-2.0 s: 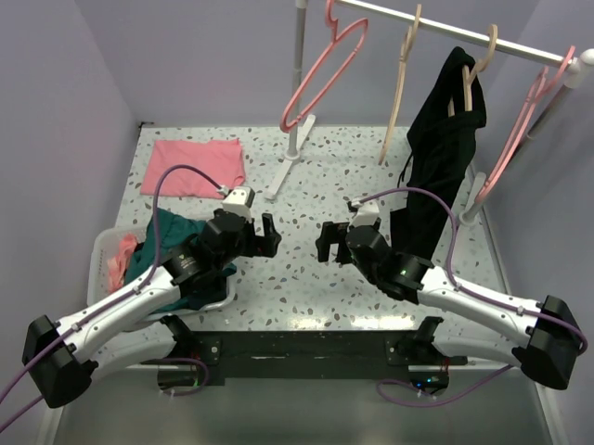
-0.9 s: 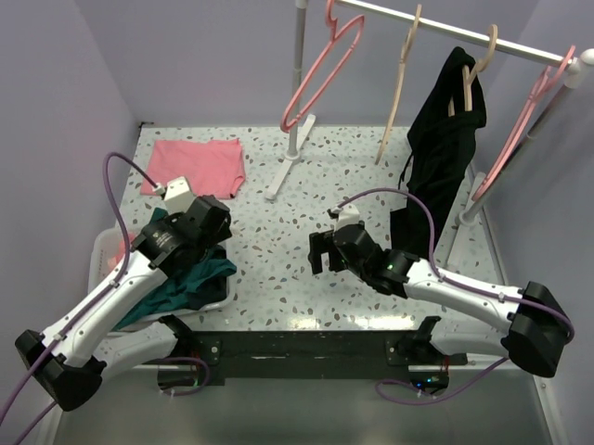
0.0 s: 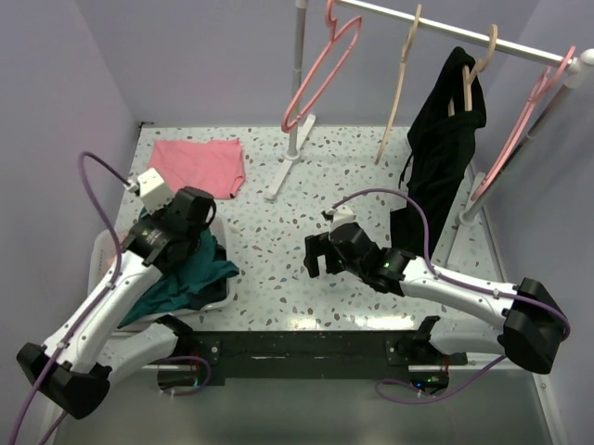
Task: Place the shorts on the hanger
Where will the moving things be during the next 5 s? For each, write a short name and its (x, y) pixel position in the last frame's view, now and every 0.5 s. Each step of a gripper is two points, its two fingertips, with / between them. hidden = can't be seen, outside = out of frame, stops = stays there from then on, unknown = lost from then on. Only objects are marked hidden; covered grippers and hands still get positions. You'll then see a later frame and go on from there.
teal drawstring shorts: (176, 263) (177, 239) (182, 195) (246, 181) (296, 259) (306, 283) stops
robot's left gripper: (174, 220)/(174, 220) (135, 166)/(135, 166) (136, 101)/(136, 101) (228, 79)/(228, 79) (273, 248)/(273, 248) (256, 298)/(257, 298) (253, 242)/(267, 245) (274, 266)/(290, 267) (281, 264)/(301, 266) (286, 261)/(306, 265) (284, 275)/(284, 275)
robot's right gripper: (305, 262)/(334, 251) (302, 257)/(331, 247) (302, 248)/(332, 237) (318, 229)/(351, 221) (331, 236)/(365, 229) (325, 251)/(352, 244) (306, 232)/(328, 224) (286, 237)/(305, 227) (293, 229)/(300, 226) (300, 227)/(305, 226) (303, 224)/(305, 224)

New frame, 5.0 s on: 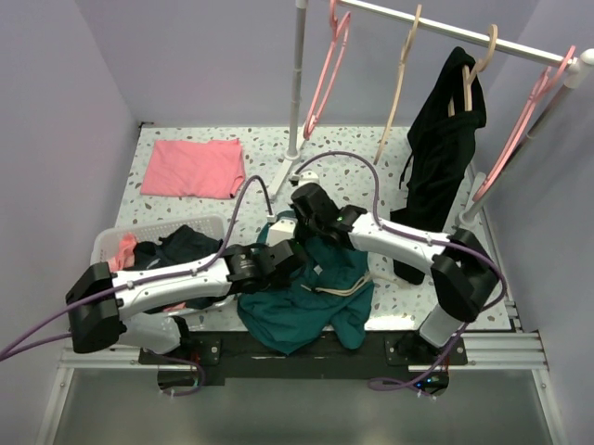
teal drawstring shorts: (307, 282) (310, 275) (311, 273) (311, 273) (311, 266) (297, 219) (304, 233) (308, 244) stops
robot's left gripper: (282, 274)/(282, 274) (260, 233)/(262, 233) (289, 253)/(318, 260) (299, 264)/(309, 267) (267, 262)/(267, 262) (231, 170)/(231, 170) (247, 203)/(247, 203) (262, 244)/(262, 244) (266, 225)/(279, 227) (261, 122)/(291, 128) (312, 87)/(338, 95)
robot's right gripper: (303, 223)/(305, 223) (317, 200)/(318, 200) (323, 200)/(325, 199) (327, 200)/(328, 200) (332, 198)/(334, 197) (363, 164)/(364, 164) (369, 175)/(371, 175) (350, 213)/(372, 206) (353, 186)/(379, 181) (343, 221)/(369, 214) (337, 233)/(361, 227)

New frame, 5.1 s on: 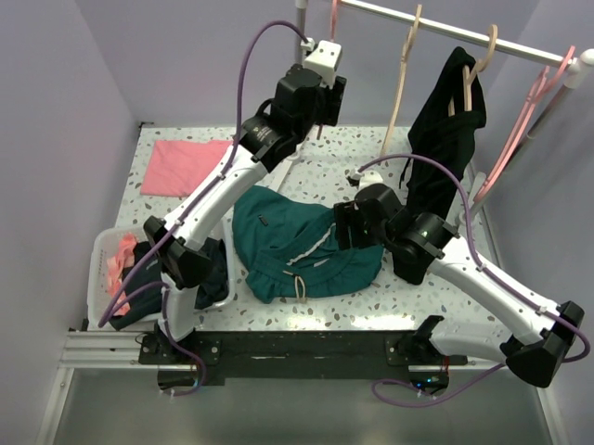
pink plastic hanger: (329, 64) (333, 61) (317, 61) (304, 87) (266, 152) (256, 221) (270, 247) (280, 251) (284, 252) (288, 246) (286, 230)
robot's left gripper: (313, 92)/(336, 99) (321, 97)/(322, 97) (302, 86)/(303, 86) (281, 130)/(282, 130) (226, 201)/(227, 201) (225, 253)/(225, 253) (240, 268)/(240, 269) (251, 270)/(252, 270) (256, 271)/(256, 271) (257, 264)/(258, 264) (254, 258)/(254, 259)
robot's right gripper: (337, 235)/(362, 228) (338, 238)/(362, 232) (338, 238)/(362, 232) (347, 240)/(369, 235) (346, 242)/(365, 240) (342, 238)/(362, 237) (348, 230)/(360, 230) (343, 223)/(364, 225) (350, 216)/(353, 216) (337, 204)/(338, 204) (310, 204)/(312, 203)

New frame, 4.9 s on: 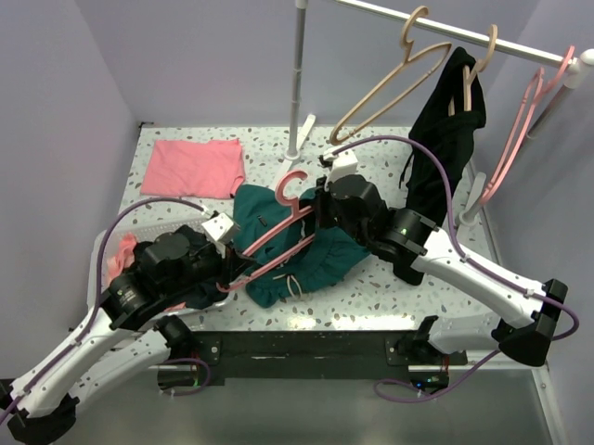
teal drawstring shorts: (300, 243) (297, 227) (299, 216) (301, 212) (300, 204) (299, 214) (302, 228) (306, 233) (311, 236) stops
pink plastic hanger: (287, 233) (282, 216) (281, 209) (279, 206) (272, 198) (277, 206) (293, 226) (297, 231) (300, 235) stops
robot's left gripper: (254, 258)/(255, 258) (251, 250)/(252, 250) (249, 246)/(250, 247) (248, 245)/(249, 246) (248, 239)/(248, 239) (260, 243)/(260, 243) (283, 258)/(284, 258) (291, 262)/(292, 262) (292, 271)/(307, 274) (286, 258)/(300, 259) (288, 256)/(305, 260)
robot's right gripper: (313, 202)/(314, 202) (306, 223)/(327, 214) (289, 258)/(306, 252) (269, 266)/(291, 259) (284, 273)/(284, 273) (283, 302)/(284, 302) (288, 305)/(288, 304) (297, 305)/(298, 305) (304, 306)/(304, 306) stops

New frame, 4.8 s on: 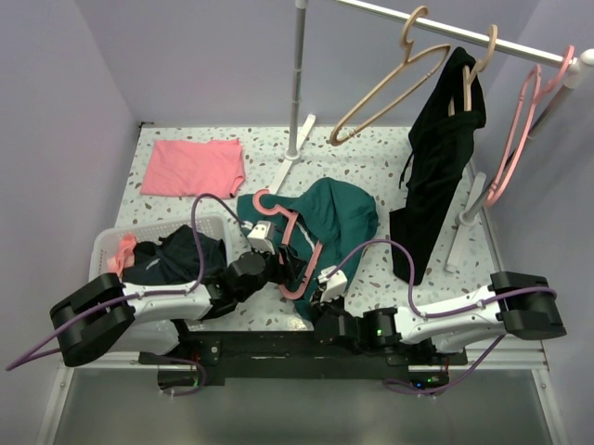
teal drawstring shorts: (314, 237) (314, 237) (314, 237) (320, 235) (320, 230) (313, 223) (305, 223) (304, 218) (293, 236) (289, 247) (290, 246)
pink plastic hanger: (302, 235) (301, 234) (301, 234) (306, 230) (304, 225) (295, 221) (297, 222) (296, 209) (285, 220) (280, 228) (279, 229)
robot's left gripper: (288, 257)/(305, 261) (289, 255)/(305, 260) (288, 247)/(300, 250) (300, 243)/(300, 243) (294, 236)/(294, 236) (287, 234)/(287, 234) (293, 242)/(293, 242) (290, 219)/(291, 219) (266, 234)/(267, 234) (264, 240)/(264, 240) (263, 241)/(263, 241)
robot's right gripper: (307, 306)/(307, 306) (306, 305)/(307, 305) (307, 305)/(307, 305) (308, 306)/(309, 306) (302, 307)/(302, 307) (296, 302)/(296, 302) (280, 287)/(281, 287) (309, 256)/(309, 256) (302, 271)/(324, 257) (281, 256)/(310, 243) (290, 232)/(291, 232)

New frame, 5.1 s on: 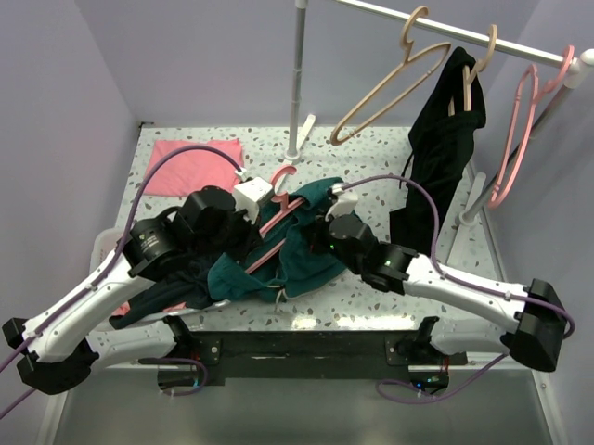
teal drawstring shorts: (288, 246) (289, 246) (290, 247) (290, 247) (290, 247) (291, 245) (294, 246) (296, 246) (296, 247) (297, 247) (300, 249)
pink plastic hanger: (278, 228) (277, 228) (279, 229) (280, 230) (281, 231) (284, 228) (291, 230) (295, 230) (296, 232) stops
robot's left gripper: (262, 241)/(262, 241) (261, 241)/(261, 242) (263, 242)/(263, 242) (263, 243)/(263, 243) (265, 243)/(265, 244) (266, 243)/(266, 243) (276, 244)/(276, 244) (281, 241)/(281, 241) (283, 243)/(283, 243) (283, 243)/(284, 243) (275, 228)/(293, 247)
robot's right gripper: (303, 228)/(303, 228) (318, 222)/(330, 220) (295, 234)/(304, 233) (349, 202)/(350, 202) (300, 227)/(319, 224) (336, 216)/(336, 216) (349, 202)/(349, 202) (338, 206)/(353, 201) (293, 219)/(312, 206) (296, 206)/(305, 200) (305, 202)/(308, 200)

